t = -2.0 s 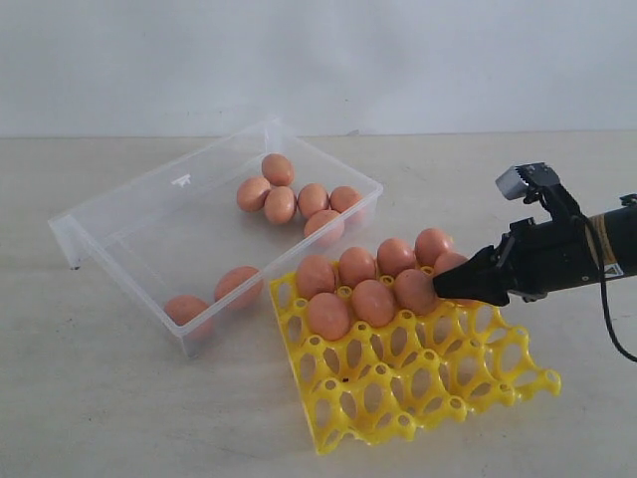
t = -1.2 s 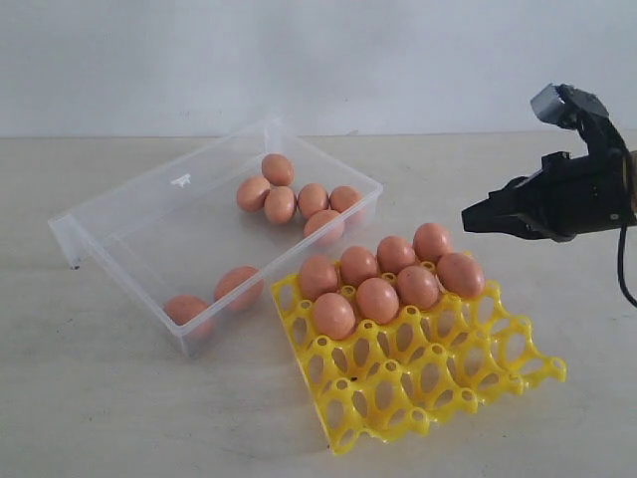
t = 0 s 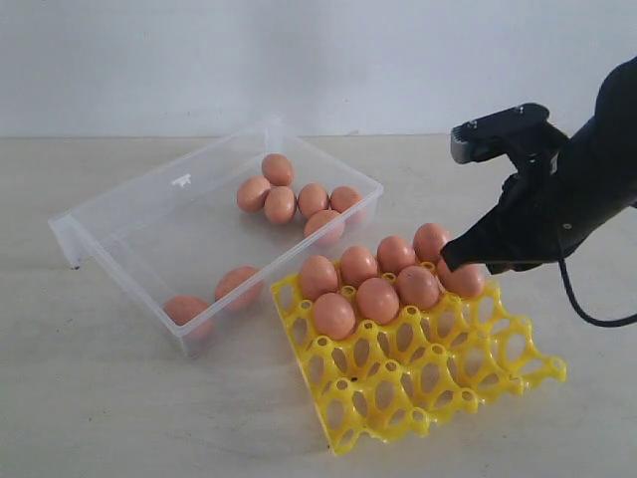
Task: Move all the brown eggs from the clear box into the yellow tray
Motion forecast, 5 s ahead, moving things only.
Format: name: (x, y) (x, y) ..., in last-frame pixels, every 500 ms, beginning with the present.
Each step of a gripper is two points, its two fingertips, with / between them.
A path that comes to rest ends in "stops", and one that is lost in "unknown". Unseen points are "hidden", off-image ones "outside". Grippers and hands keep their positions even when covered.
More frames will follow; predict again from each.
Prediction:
brown egg: (281, 205) (281, 205) (281, 205) (281, 205) (281, 205) (281, 205) (281, 205) (283, 205) (283, 205) (274, 209) (185, 183)
brown egg: (254, 194) (254, 194) (254, 194) (254, 194) (254, 194) (254, 194) (254, 194) (239, 187) (222, 185) (223, 212) (251, 205)
robot's right gripper: (489, 259)/(489, 259) (472, 286)/(473, 286) (472, 257)/(472, 257) (374, 91)/(375, 91) (231, 174)/(231, 174) (199, 195)/(243, 183) (231, 180)/(276, 180) (251, 202)/(294, 202) (258, 206)/(297, 207) (246, 212)/(285, 210) (182, 214)/(226, 198)

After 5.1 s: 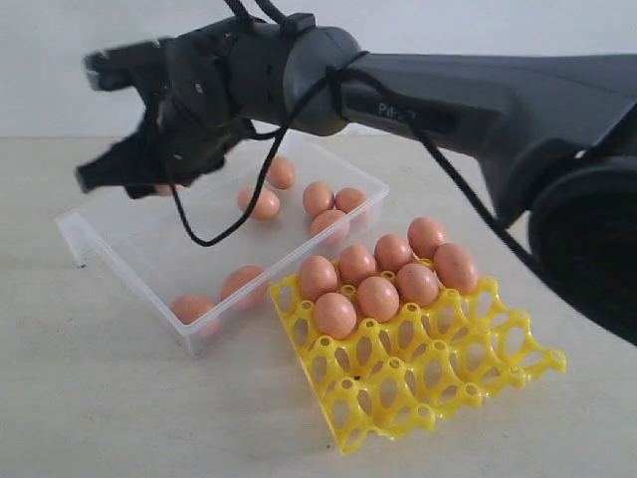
brown egg: (165, 178) (229, 84) hidden hidden (347, 315) (346, 321) (345, 327) (343, 333) (341, 330) (349, 356) (356, 356)
brown egg: (259, 203) (254, 199) (273, 203) (280, 200) (288, 197) stops
robot's right gripper: (128, 188)/(176, 171) (192, 108)/(250, 89) outside (294, 286)/(319, 278) (322, 332)/(356, 312) (342, 333)/(378, 312) (322, 364)/(360, 347) (320, 346)/(358, 329) (317, 342)/(355, 324) (310, 340)/(354, 320) (338, 245)/(350, 242)

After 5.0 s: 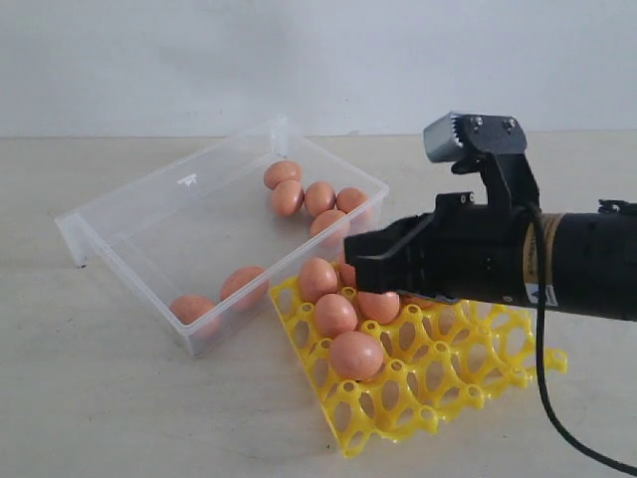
brown egg: (320, 199) (320, 199) (320, 199) (320, 199) (320, 200) (320, 202) (318, 201) (287, 171) (360, 125) (445, 156) (411, 259)
brown egg: (283, 175) (283, 175) (283, 175) (283, 175) (281, 173) (279, 170) (276, 177) (265, 199) (241, 235) (221, 258) (211, 260)
brown egg: (288, 197) (288, 197) (288, 197) (288, 197) (285, 194) (280, 190) (276, 200) (269, 229) (264, 256) (265, 267) (265, 266)
brown egg: (352, 205) (352, 205) (352, 205) (352, 205) (353, 207) (353, 211) (356, 218) (358, 223) stops
brown egg: (329, 228) (329, 228) (329, 228) (329, 228) (325, 229) (317, 230) (314, 240) (314, 249) stops
robot's right gripper: (338, 245)/(350, 242) (440, 78)/(440, 78) (289, 129)/(293, 128) (271, 192)/(318, 185) (294, 189)/(337, 182) (296, 200)/(331, 196) (301, 211)/(337, 206) (265, 179)/(303, 169) (228, 129)/(275, 108) (444, 48)/(481, 56) (395, 295)/(411, 286)

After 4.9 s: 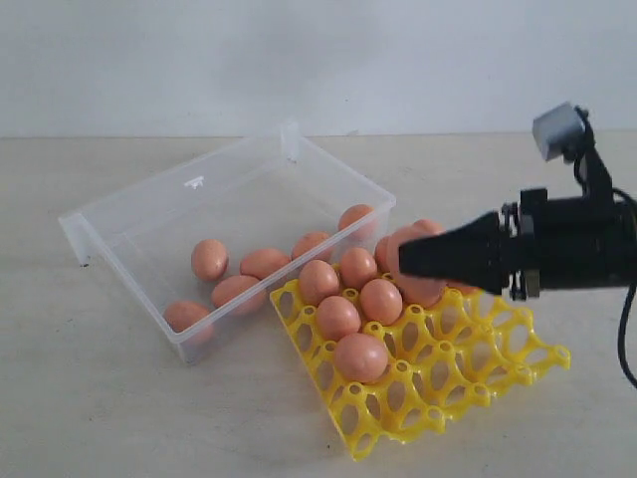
brown egg: (412, 254) (408, 279) (404, 304) (399, 312) (398, 313) (411, 339) stops
brown egg: (209, 260) (217, 260) (226, 261) (233, 261) (237, 262) (237, 262) (237, 262) (237, 262) (236, 263) (228, 266) (212, 245)
robot's right gripper: (398, 254)/(412, 251) (379, 332)/(404, 311) (388, 307)/(417, 289) (374, 330)/(404, 304) (368, 313)/(399, 290) (362, 297)/(399, 274) (180, 43)/(180, 43) (222, 213)/(231, 209) (192, 241)/(246, 232) (192, 274)/(245, 269) (192, 270)/(237, 266)

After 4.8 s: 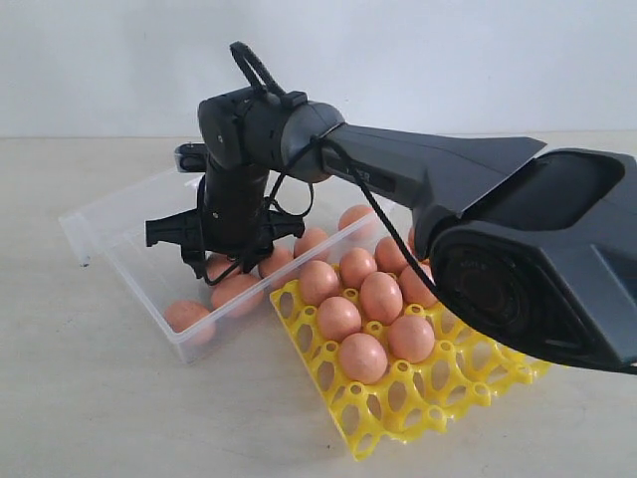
brown egg: (224, 268) (195, 210) (62, 147) (220, 160) (379, 173) (534, 161) (517, 69) (448, 208) (443, 281) (449, 296) (450, 311)
robot's right gripper: (194, 273)/(239, 269) (163, 208)/(209, 200) (15, 135)/(74, 109) (24, 112)/(85, 76) (207, 180)/(268, 151) (499, 175)/(557, 155) (504, 54)/(545, 58) (402, 208)/(418, 199) (411, 308)/(434, 283) (414, 304)/(440, 281) (411, 303)/(442, 277)

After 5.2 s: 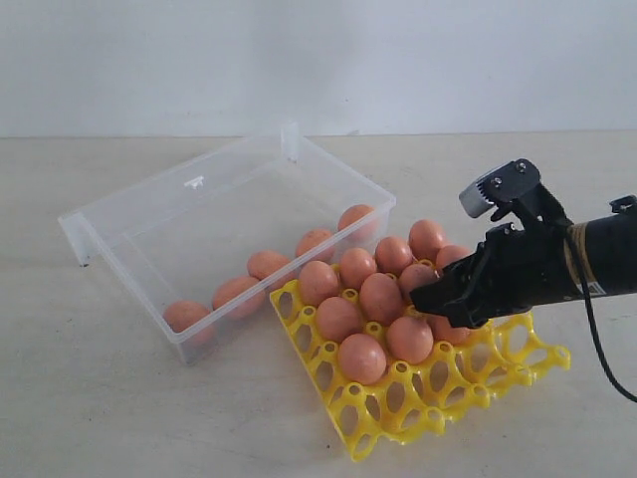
brown egg: (269, 267) (269, 267) (269, 267) (269, 267) (270, 267) (280, 263) (219, 169) (352, 150) (539, 154) (627, 50) (552, 164)
brown egg: (316, 247) (316, 247) (316, 247) (316, 247) (316, 246) (322, 242) (312, 243) (302, 251) (294, 261) stops
robot's right gripper: (410, 300)/(442, 275) (373, 67)/(382, 71) (258, 202)/(258, 202) (206, 231)/(236, 207) (230, 253)/(263, 217) (258, 281)/(286, 257) (211, 194)/(248, 180) (114, 156)/(163, 144) (500, 155)/(558, 121) (606, 1)/outside (512, 197)/(541, 192)

